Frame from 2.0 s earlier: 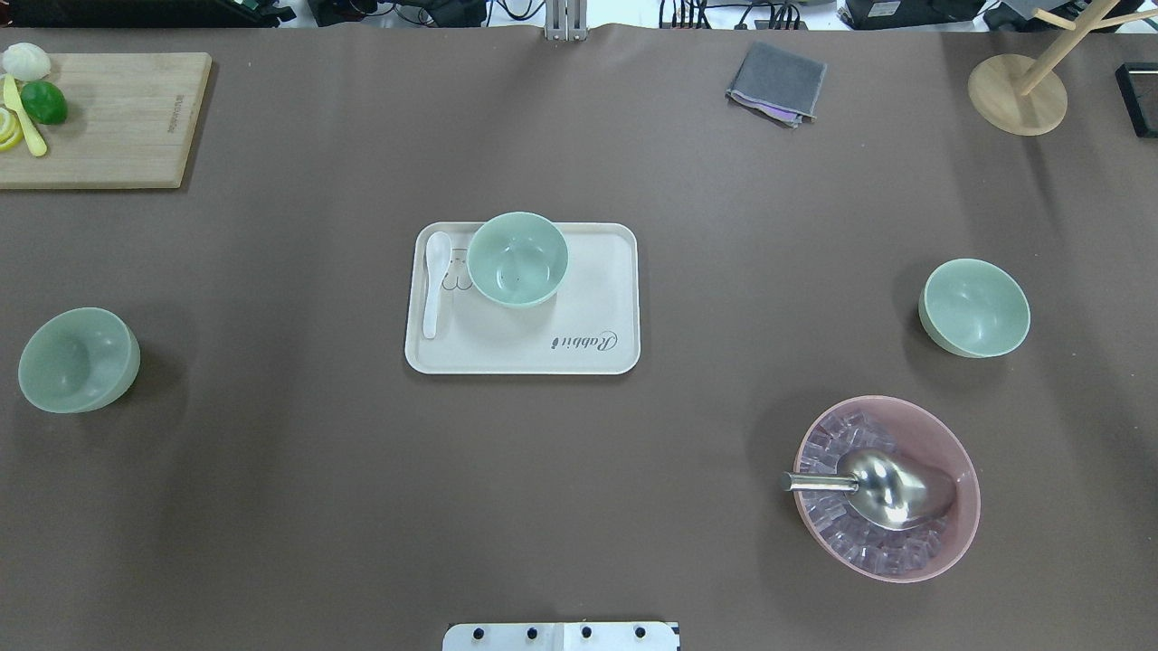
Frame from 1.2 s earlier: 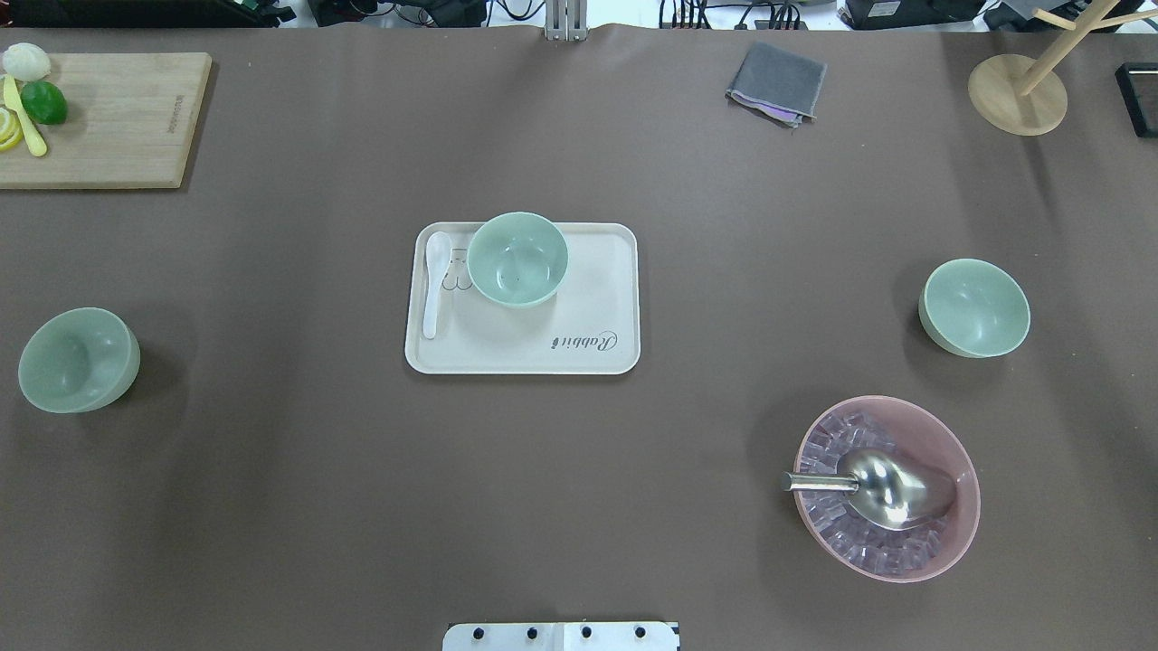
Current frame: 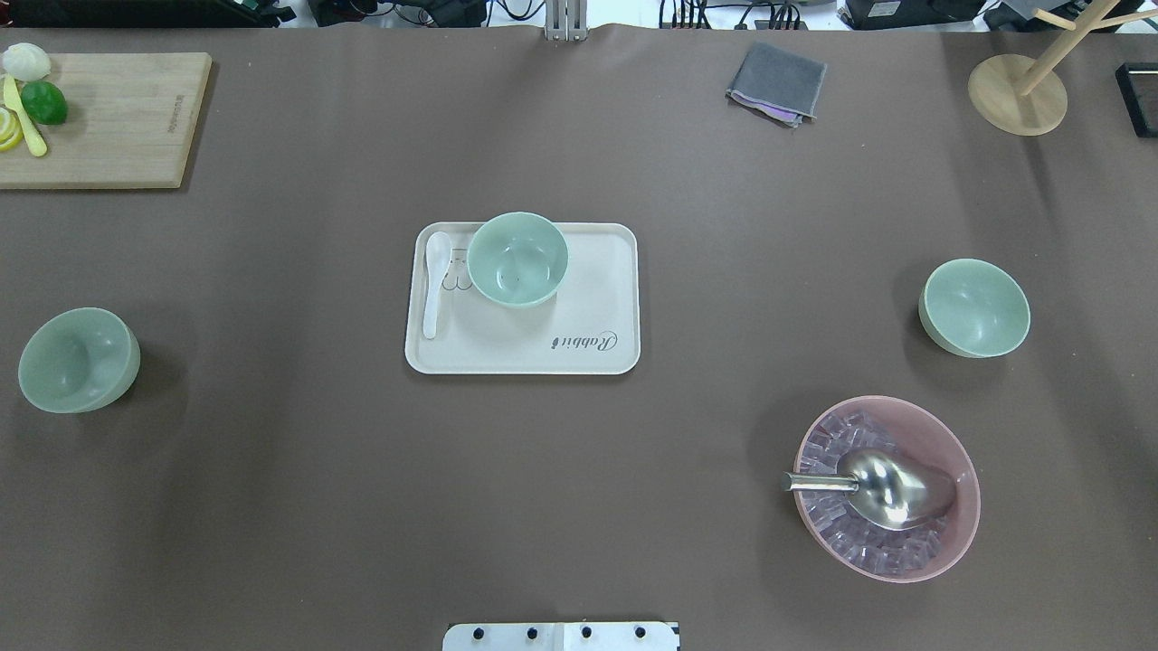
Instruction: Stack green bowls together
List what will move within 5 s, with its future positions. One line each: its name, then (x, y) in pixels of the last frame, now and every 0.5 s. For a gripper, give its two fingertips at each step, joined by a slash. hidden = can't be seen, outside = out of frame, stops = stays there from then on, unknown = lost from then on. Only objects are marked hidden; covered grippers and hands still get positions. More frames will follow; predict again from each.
robot's left gripper: outside outside outside outside outside outside outside outside outside outside/(6, 327) outside/(34, 333)
robot's right gripper: outside outside outside outside outside outside outside outside outside stops

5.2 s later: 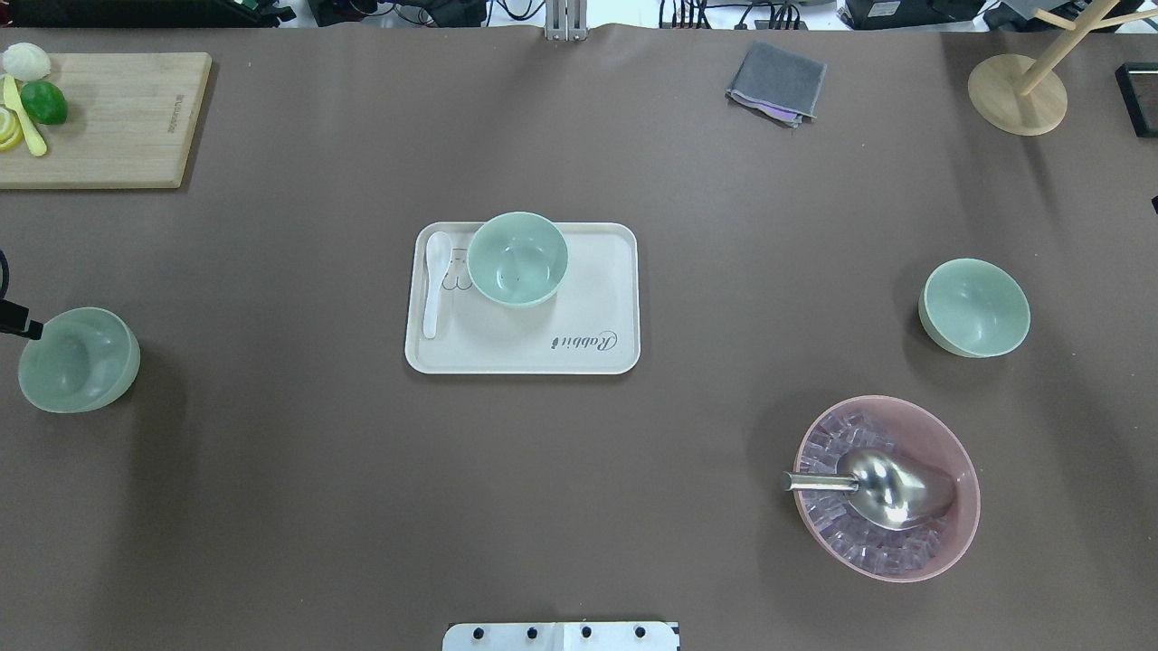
green bowl: (80, 360) (80, 360) (80, 360) (81, 362) (83, 362) (83, 362) (83, 362) (85, 363) (109, 348) (148, 314) (218, 253)
robot's left gripper: outside/(39, 330) (5, 331)/(52, 330) (28, 335)/(54, 335) (37, 342)/(62, 343) (35, 348)/(57, 348) (20, 364)/(41, 364) (25, 367)/(42, 367) (32, 369)/(36, 369) (44, 373)/(46, 373) (95, 318)/(97, 317) (162, 254)/(165, 254)
robot's right gripper: (1155, 211)/outside (1154, 210)/outside (1155, 210)/outside (1155, 211)/outside (1155, 210)/outside (1155, 209)/outside (1154, 209)/outside (1155, 209)/outside (1155, 208)/outside (1104, 203)/outside (1027, 228)/(1096, 226)

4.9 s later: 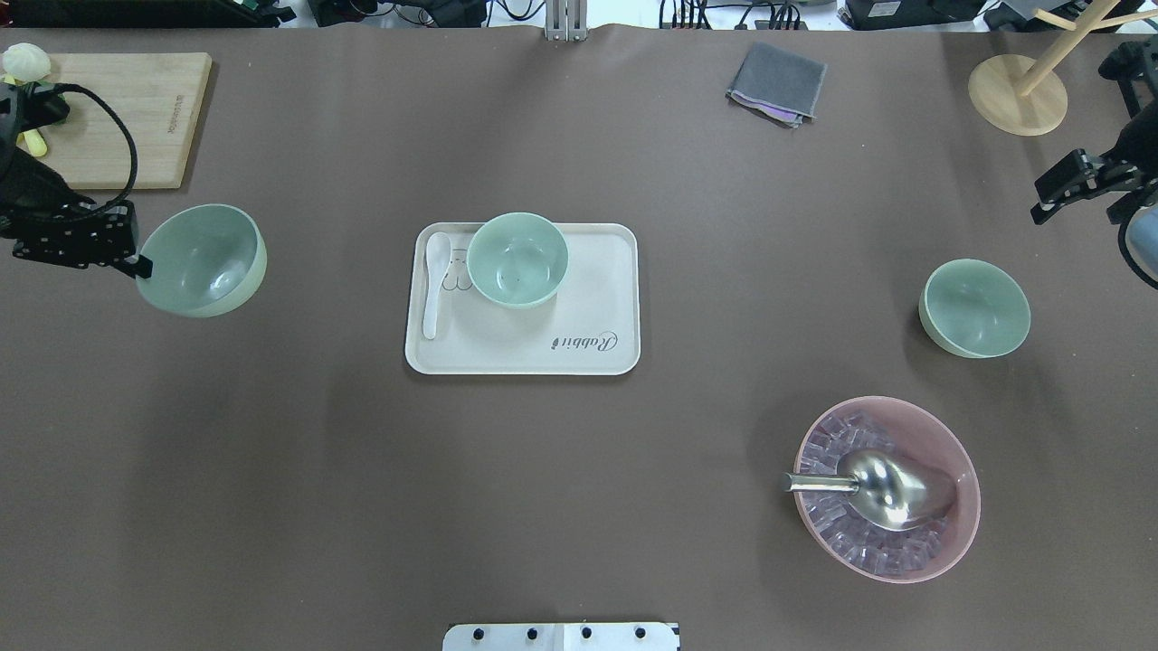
green bowl: (201, 260) (275, 229) (342, 201) (347, 201) (349, 201) (347, 203) (362, 203) (412, 204) (462, 203) (498, 211) (509, 227)
green bowl: (973, 307) (973, 307) (973, 307) (973, 307) (973, 307) (972, 309) (964, 302) (946, 264) (923, 234) (901, 228) (886, 227)
robot's left gripper: (145, 270)/(148, 270) (219, 212)/(222, 211) (282, 217)/(286, 216) (288, 216)/(291, 215) (287, 217)/(290, 216) (286, 218)/(289, 217) (288, 218)/(291, 217) (342, 229)/(345, 228) (406, 217)/(409, 216) (444, 231)/(447, 230) (455, 241)/(458, 240)
robot's right gripper: (1038, 219)/(1109, 219) (1007, 256)/(1074, 250) (996, 291)/(1058, 285) (1004, 306)/(1054, 301) (1011, 311)/(1032, 309) (1010, 313)/(1023, 312) (1009, 307)/(1012, 307) (1000, 273)/(1003, 273) (970, 242)/(974, 243) (946, 235)/(949, 235) (930, 235)/(934, 235)

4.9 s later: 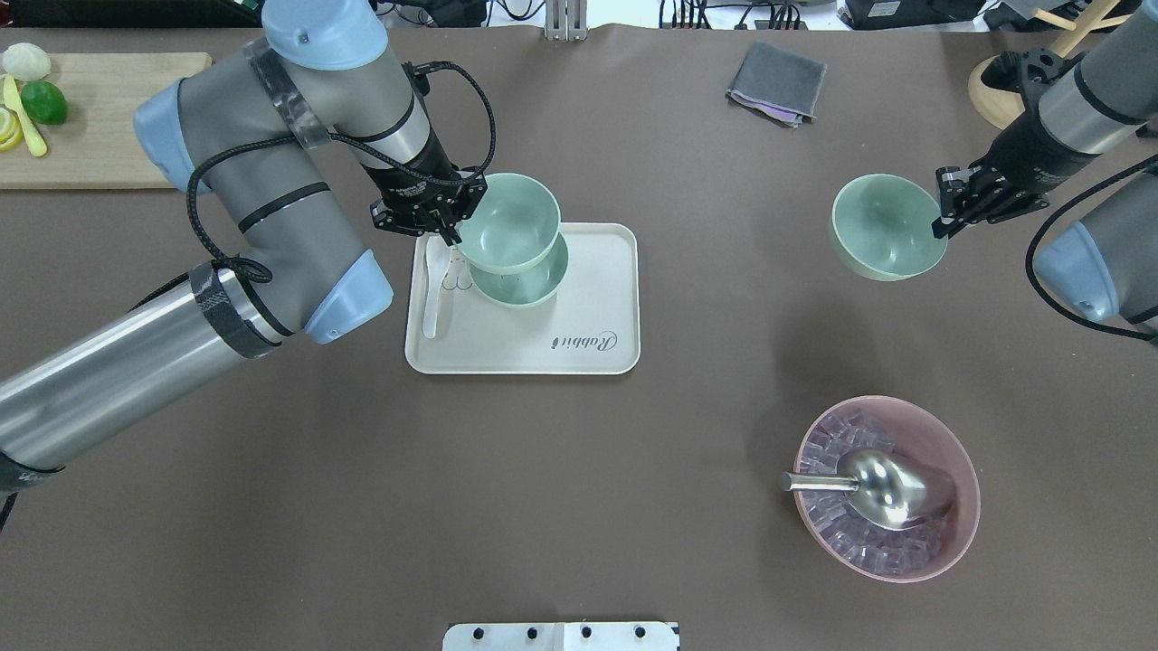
green bowl: (507, 224) (517, 234) (518, 237) (518, 240) (519, 240) (521, 245) (522, 248) stops
green bowl: (888, 228) (880, 226) (877, 226) (872, 224) (870, 224) stops
robot's left gripper: (452, 239)/(455, 238) (464, 250)/(467, 249) (465, 252)/(468, 251) (465, 256)/(468, 255) (467, 256)/(470, 255) (468, 259)/(471, 258) (471, 266)/(474, 265) stops
robot's right gripper: (934, 235)/(936, 235) (925, 234)/(928, 234) (922, 233)/(925, 233) (917, 231)/(920, 231) (915, 231)/(917, 232) stops

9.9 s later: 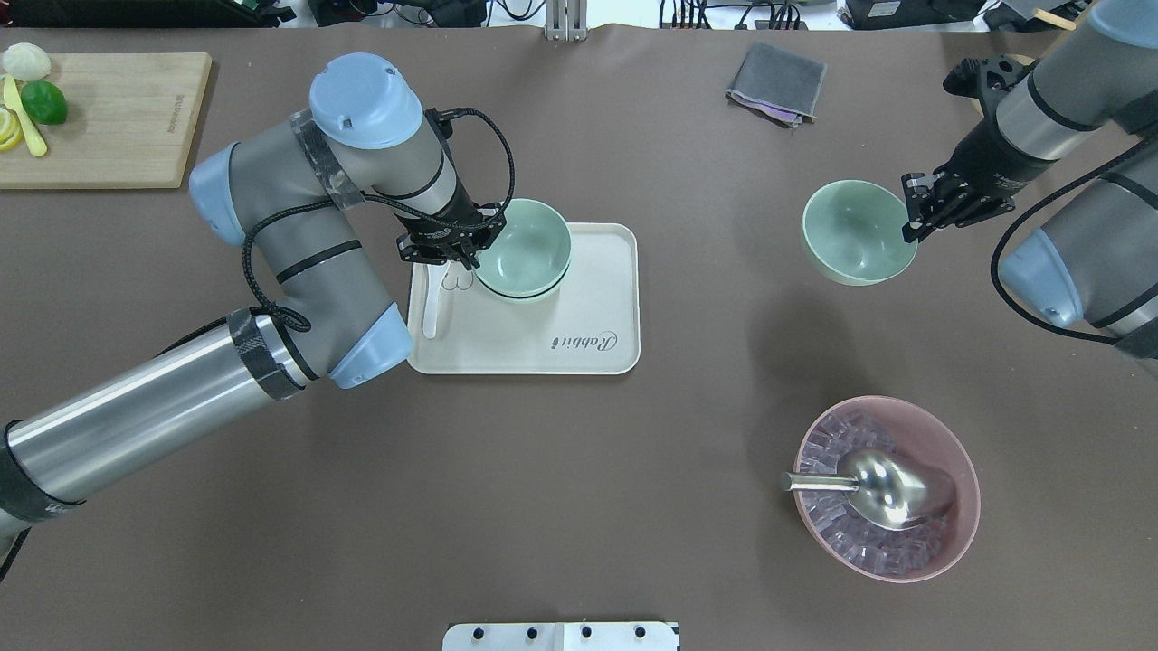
green bowl: (859, 233) (861, 233) (861, 233) (862, 233) (863, 233) (859, 229) (839, 201) (771, 158) (677, 155) (578, 172) (535, 200)
robot's left gripper: (470, 263)/(472, 262) (470, 263)/(473, 262) (471, 265)/(474, 264) (472, 266)/(475, 265) (472, 266)/(475, 265) (454, 267)/(494, 253) (424, 243)/(489, 219) (371, 238)/(437, 215) (352, 233)/(418, 209) (342, 238)/(408, 215) (341, 239)/(407, 216)
robot's right gripper: (904, 239)/(907, 239) (905, 239)/(908, 240) (905, 239)/(908, 240) (906, 239)/(909, 239) (906, 240)/(909, 240) (905, 239)/(908, 239) (891, 213)/(894, 214) (835, 158)/(838, 159) (722, 172)/(726, 173) (628, 181)/(632, 181) (590, 208)/(594, 209)

